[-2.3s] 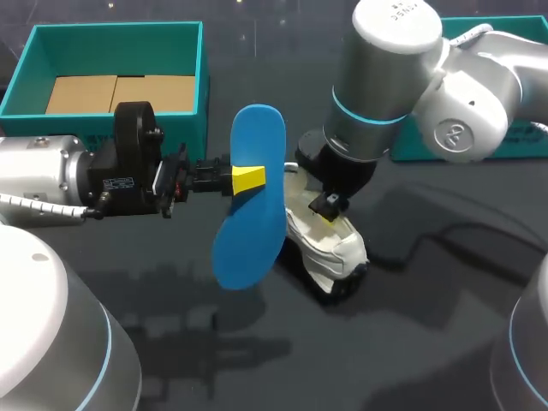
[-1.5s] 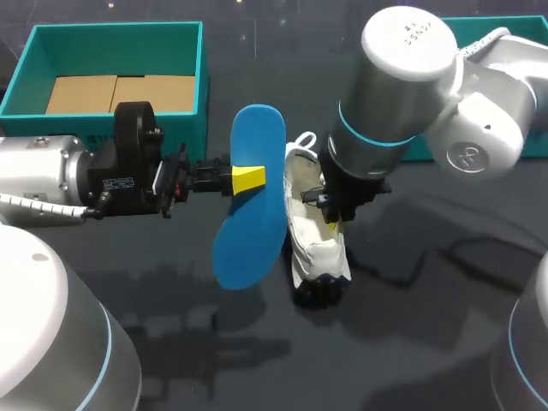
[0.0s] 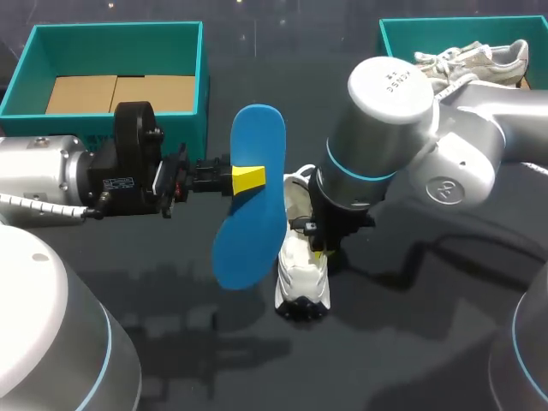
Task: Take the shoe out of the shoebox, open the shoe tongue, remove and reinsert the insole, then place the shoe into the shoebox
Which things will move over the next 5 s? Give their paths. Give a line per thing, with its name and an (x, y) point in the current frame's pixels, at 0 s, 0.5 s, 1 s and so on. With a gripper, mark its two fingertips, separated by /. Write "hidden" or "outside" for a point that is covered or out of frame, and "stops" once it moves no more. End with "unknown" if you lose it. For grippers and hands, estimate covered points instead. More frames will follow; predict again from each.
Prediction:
blue and black insole: (253, 199) (253, 199) (253, 199) (253, 199) (253, 199) (253, 199) (253, 199) (251, 188) (261, 175) (271, 165) (276, 155)
robot's left gripper: (264, 172)/(264, 174) (264, 172)/(264, 174) (264, 172)/(264, 174) (264, 172)/(264, 174) (264, 172)/(264, 174) (264, 172)/(264, 174) (264, 172)/(264, 174) (260, 168)/(260, 170) (270, 162)/(271, 165) (282, 167)/(282, 171) (287, 162)/(286, 166)
robot's right gripper: (316, 256)/(318, 255) (297, 248)/(331, 249) (311, 229)/(354, 236) (326, 204)/(361, 219) (347, 187)/(363, 217) (341, 153)/(352, 189) (347, 149)/(354, 188) (348, 128)/(349, 173) (343, 128)/(344, 176) (342, 123)/(343, 174) (339, 111)/(337, 158)

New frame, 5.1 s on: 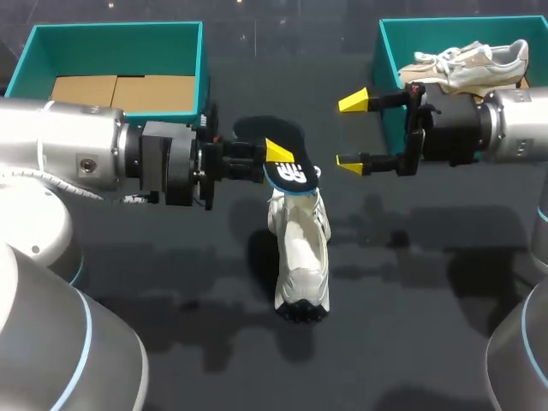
blue and black insole: (277, 153) (286, 148) (298, 156) (301, 158) (300, 157) (297, 152) (294, 149) (297, 153) (301, 153) stops
robot's left gripper: (291, 162)/(291, 166) (300, 164)/(299, 167) (308, 175)/(308, 178) (310, 177)/(310, 180) (310, 177)/(310, 180) (306, 169)/(306, 172) (304, 168)/(304, 171) (306, 173)/(305, 175) (312, 174)/(312, 176) (315, 175)/(314, 177) (313, 172)/(309, 185)
robot's right gripper: (338, 109)/(336, 157) (334, 110)/(333, 157) (322, 111)/(323, 156) (322, 110)/(322, 154) (322, 110)/(322, 154) (322, 103)/(322, 146) (312, 122)/(315, 157) (307, 134)/(308, 151) (302, 138)/(303, 149) (300, 141)/(300, 146) (298, 144)/(298, 146)

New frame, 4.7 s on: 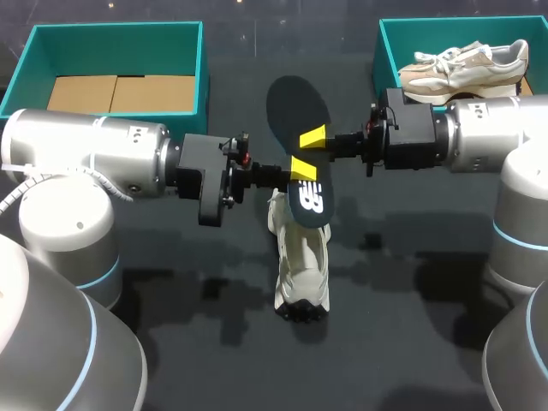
blue and black insole: (302, 149) (303, 154) (305, 158) stops
robot's left gripper: (315, 177)/(314, 179) (300, 165)/(295, 191) (259, 151)/(248, 193) (248, 122)/(230, 170) (253, 98)/(219, 143) (295, 51)/(251, 94) (341, 48)/(285, 76) (342, 68)/(281, 75) (329, 81)/(269, 87) (301, 86)/(243, 106) (288, 77)/(241, 111)
robot's right gripper: (299, 143)/(299, 145) (300, 148)/(300, 150) (302, 154)/(302, 156) stops

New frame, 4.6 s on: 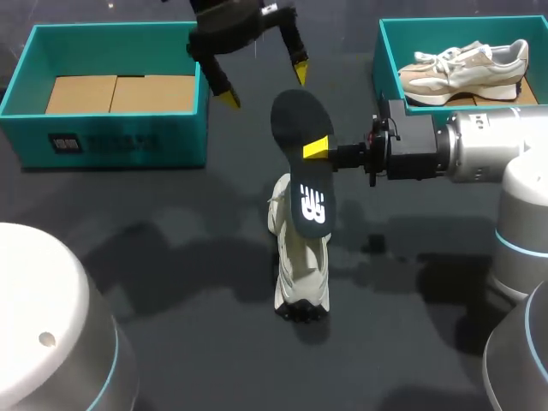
blue and black insole: (306, 160) (306, 160) (306, 160) (306, 160) (304, 161) (297, 165) (287, 172) (283, 171) (283, 173) (277, 179) (256, 204)
robot's left gripper: (296, 82)/(240, 105) (287, 76)/(242, 112) (278, 94)/(242, 128) (262, 102)/(239, 141) (258, 115)/(242, 154) (268, 120)/(263, 160) (277, 134)/(274, 158) (286, 143)/(284, 155) (290, 148)/(289, 150) (285, 152)/(284, 155) (264, 179)/(263, 181)
robot's right gripper: (302, 154)/(302, 156) (302, 154)/(302, 156) (302, 154)/(302, 156) (302, 154)/(302, 156) (302, 154)/(302, 156) (294, 157)/(294, 159) (283, 164)/(283, 166) (278, 162)/(278, 164) (279, 162)/(279, 164) (287, 155)/(287, 171) (307, 159)/(310, 181)

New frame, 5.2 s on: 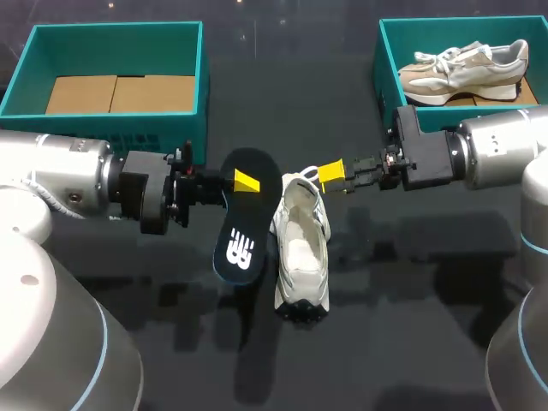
blue and black insole: (248, 213) (240, 215) (230, 236) (245, 242) (260, 248) (274, 250) (289, 249) (297, 252) (300, 254) (302, 258) (300, 261)
robot's left gripper: (258, 189)/(258, 192) (251, 191)/(250, 194) (242, 222)/(242, 226) (247, 218)/(247, 222) (274, 240)/(274, 243) (279, 250)/(279, 253) (298, 249)/(298, 252) (304, 252)/(303, 255) (310, 252)/(309, 256) stops
robot's right gripper: (316, 175)/(320, 186) (326, 190)/(330, 192) (325, 248)/(336, 224) (321, 269)/(333, 228) (341, 267)/(348, 223) (352, 267)/(356, 221) (357, 271)/(358, 225) (356, 272)/(357, 226) (355, 275)/(356, 230) (340, 280)/(340, 236) (335, 282)/(336, 238)

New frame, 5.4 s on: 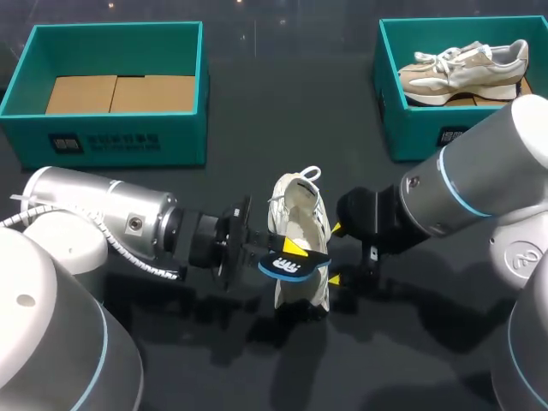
blue and black insole: (297, 263) (295, 268) (302, 266) (304, 264) (305, 262) (305, 261) (305, 260) (305, 258) (303, 254) (300, 250) (298, 247)

